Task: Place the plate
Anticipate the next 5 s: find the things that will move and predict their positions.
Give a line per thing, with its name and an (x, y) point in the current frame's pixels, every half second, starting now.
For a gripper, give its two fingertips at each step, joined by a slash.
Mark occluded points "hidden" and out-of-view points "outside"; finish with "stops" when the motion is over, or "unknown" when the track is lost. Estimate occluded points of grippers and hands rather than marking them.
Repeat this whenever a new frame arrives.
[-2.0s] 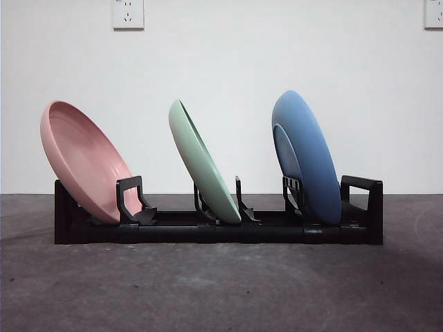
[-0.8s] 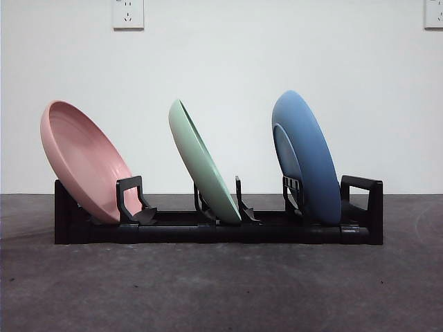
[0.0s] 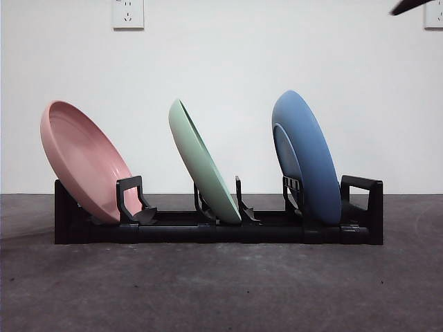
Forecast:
blue plate: (307, 157) (307, 157) (307, 157) (302, 126) (282, 30) (273, 19) (273, 85) (217, 205) (216, 264) (199, 279) (203, 282)
right gripper: (363, 0)/(390, 14) (283, 53)/(311, 83) (277, 101)/(288, 101) (274, 94)/(284, 93) outside outside (258, 54)/(265, 68) (247, 216)/(256, 244) (228, 287)/(232, 307) (232, 256)/(243, 283) (306, 19)/(336, 31)

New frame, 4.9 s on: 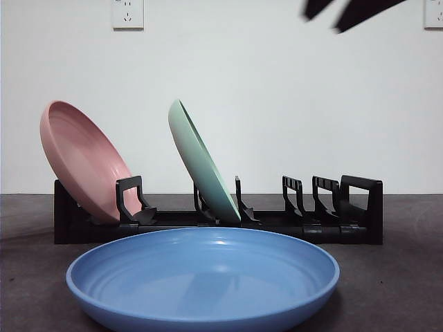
pink plate: (89, 163) (89, 163) (89, 163) (89, 163) (70, 144) (60, 101) (65, 58) (70, 34) (59, 52) (66, 195) (103, 224)
left gripper: outside (1, 42)/(52, 39) (27, 84)/(67, 83) (53, 107)/(67, 109) (35, 89)/(44, 91) (15, 50)/(25, 52) (11, 10)/(20, 11) outside outside outside (3, 187)/(4, 178)

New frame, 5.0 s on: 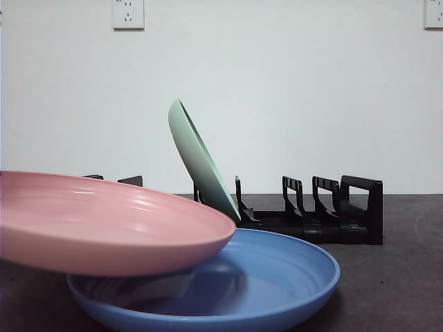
pink plate: (100, 223) (166, 247) (196, 263) (201, 267) stops
green plate: (203, 163) (203, 163) (203, 163) (203, 163) (203, 163) (203, 163) (203, 163) (204, 155) (198, 70) (216, 19) (242, 31)
left gripper: (0, 185)/(1, 177) (61, 213)/(69, 206) (58, 234)/(93, 212) (13, 113)/(39, 86) outside outside outside outside outside outside outside
right gripper: outside outside outside outside (329, 37)/(363, 63) (216, 65)/(245, 86) (164, 95)/(193, 112) (168, 104)/(184, 106) outside outside outside

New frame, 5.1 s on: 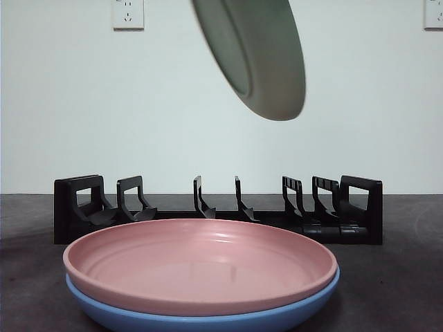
green plate: (249, 38) (245, 152) (210, 247) (195, 256) (202, 255) stops
right gripper: outside (330, 183)/(340, 209) (329, 241)/(344, 265) (302, 255)/(321, 280) (297, 216)/(339, 248) (342, 76)/(378, 67) outside outside outside outside outside

